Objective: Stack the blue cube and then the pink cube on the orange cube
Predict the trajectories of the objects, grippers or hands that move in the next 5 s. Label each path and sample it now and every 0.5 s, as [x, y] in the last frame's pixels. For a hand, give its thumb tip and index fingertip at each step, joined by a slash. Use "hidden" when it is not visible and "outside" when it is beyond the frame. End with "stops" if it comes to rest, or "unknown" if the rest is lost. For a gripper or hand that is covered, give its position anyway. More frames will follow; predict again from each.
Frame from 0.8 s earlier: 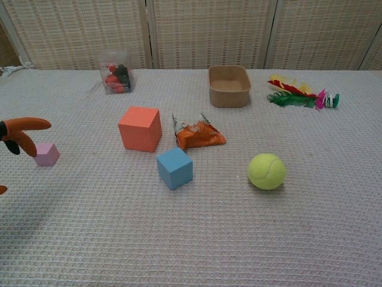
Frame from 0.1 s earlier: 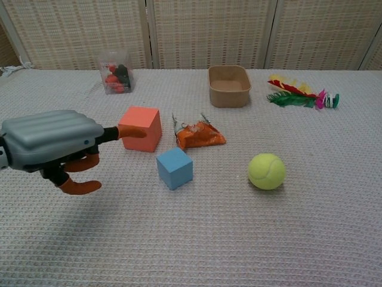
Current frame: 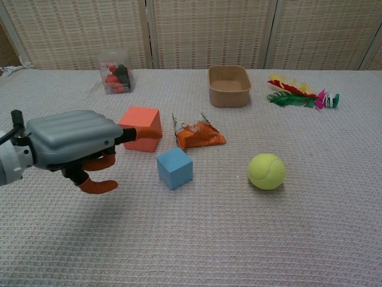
blue cube: [175, 169] [175, 169] [174, 170] [175, 165] [156, 140] [131, 109] [136, 102] [137, 105] [138, 108] stops
robot hand: [118, 184]/[162, 136] [143, 184]/[184, 143] [157, 182]/[190, 153] [164, 175]/[188, 153] [148, 149]/[167, 126] [125, 117]/[138, 93] [131, 109]/[141, 86] [134, 111]/[144, 90] [135, 114]/[145, 94] [136, 113]/[147, 93] [134, 113]/[149, 91]

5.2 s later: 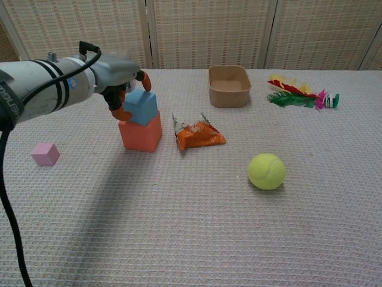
pink cube: [45, 154] [45, 154] [45, 154] [45, 154] [45, 154] [46, 146] [72, 112] [120, 79] [144, 85] [141, 84] [138, 88]
robot hand: [132, 115]/[149, 91] [95, 118]/[121, 81] [50, 158]/[78, 121] [45, 170]/[66, 139] [45, 165]/[57, 145] [48, 152]/[56, 138] [72, 119]/[82, 104] [120, 87]/[131, 73] [144, 94]/[156, 80] [141, 92]/[154, 77] [137, 95]/[155, 76]

